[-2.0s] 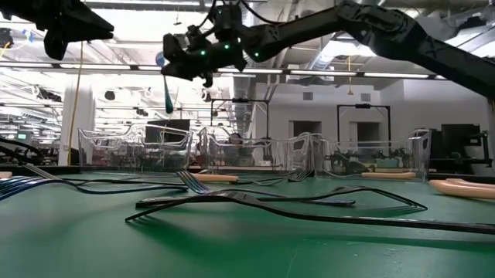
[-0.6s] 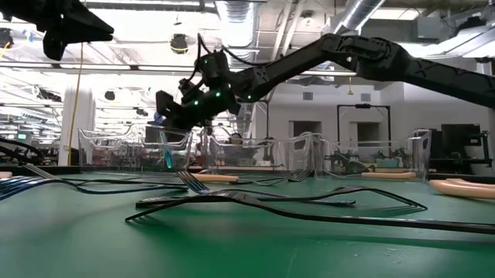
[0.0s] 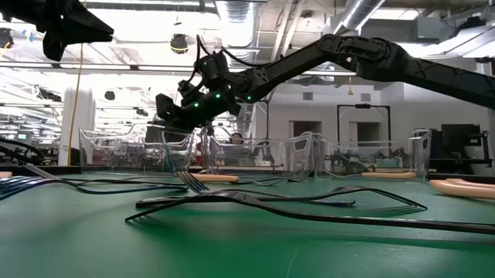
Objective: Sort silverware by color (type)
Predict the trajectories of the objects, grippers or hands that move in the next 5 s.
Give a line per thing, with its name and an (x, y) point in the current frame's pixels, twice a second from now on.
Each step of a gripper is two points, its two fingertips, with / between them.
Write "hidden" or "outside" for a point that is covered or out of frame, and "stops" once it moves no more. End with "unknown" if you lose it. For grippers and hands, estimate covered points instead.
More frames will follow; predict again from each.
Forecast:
iridescent blue fork: (167, 150) (161, 157) (156, 163) (150, 170) stops
robot's right gripper: (159, 128)/(162, 129) (160, 115)/(163, 117) (221, 21)/(224, 22) (306, 28)/(308, 30) (354, 66)/(356, 68) (432, 73)/(436, 73) (490, 101)/outside outside (476, 157)/outside (475, 189)/outside outside

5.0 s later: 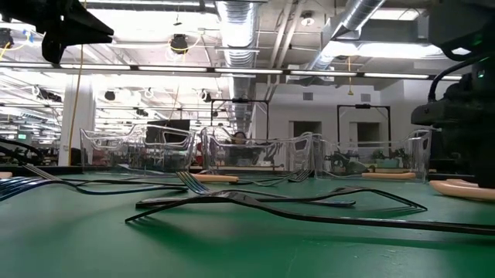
peach-handled fork: (490, 188) (480, 173) (433, 145) (371, 122) (368, 136) (365, 151) (368, 163) (362, 164) (365, 166) (370, 167) (370, 170)
robot's right gripper: outside outside (393, 135)/(399, 138) (338, 96)/(341, 97) (346, 120)/(348, 118) (351, 154)/(352, 152) (357, 169)/(358, 168) (351, 169)/(351, 167) (355, 170)/(356, 169) (361, 172)/(362, 171) (363, 181)/(363, 180)

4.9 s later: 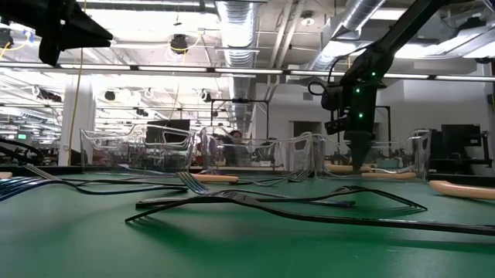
black fork: (282, 198) (282, 198) (282, 198) (282, 198) (282, 198) (282, 198) (282, 198) (282, 198) (282, 198) (286, 198) (300, 195)
robot's right gripper: (363, 180)/(363, 179) (364, 182)/(365, 181) (356, 176)/(358, 175) (340, 143)/(342, 143) (300, 101)/(300, 104) (314, 83)/(308, 90) (341, 38)/(326, 55) (334, 52)/(317, 69) (354, 167)/(334, 172) (357, 181)/(337, 183) (379, 203)/(362, 202)

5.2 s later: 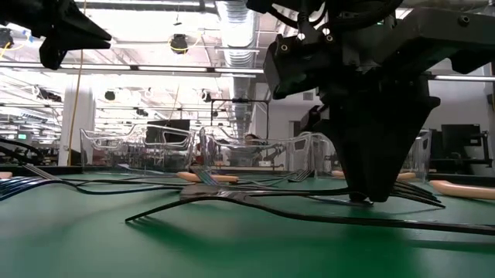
black fork: (309, 193) (288, 191) (279, 131) (271, 71) (265, 68) (260, 91) (255, 117) (252, 136) (255, 146) (257, 156) (258, 164)
iridescent blue fork: (280, 192) (282, 189) (286, 191) (290, 193) stops
robot's left gripper: (111, 46)/(111, 40) (110, 46)/(111, 41) (110, 48)/(111, 43) (109, 50)/(110, 45) (108, 54)/(109, 50) stops
robot's right gripper: (380, 203)/(362, 203) (372, 204)/(371, 204) (354, 128)/(353, 129) (296, 72)/(296, 73) (280, 80)/(280, 80) (274, 124)/(274, 124) (269, 138)/(269, 138) (266, 143)/(266, 143) (274, 163)/(274, 163) stops

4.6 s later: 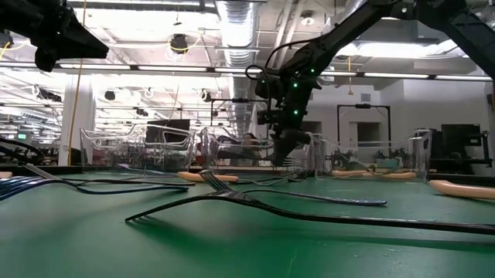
black fork: (258, 158) (258, 166) (258, 171) stops
robot's right gripper: (274, 166)/(273, 166) (275, 166)/(274, 166) (275, 166)/(274, 166) (263, 141)/(263, 141) (251, 93)/(250, 93) (237, 60)/(235, 61) (355, 24)/(352, 29) outside outside outside outside

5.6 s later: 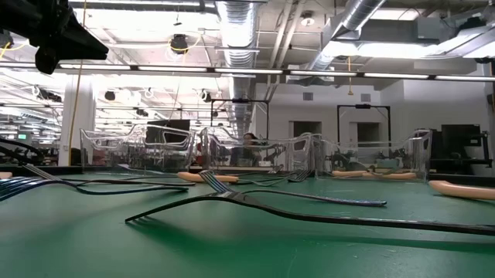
iridescent blue fork: hidden hidden (476, 42) (374, 53) (247, 65) (163, 75) (158, 88) (167, 112) (173, 130) (171, 140) (161, 158)
peach-handled fork: (489, 193) (472, 191) stops
robot's right gripper: outside outside outside (325, 58)/(324, 59) (206, 66)/(206, 67) (154, 59)/(155, 60) (154, 74)/(155, 74) (164, 109)/(165, 110) (170, 124)/(171, 124) (172, 126)/(173, 126) (171, 126)/(174, 127)

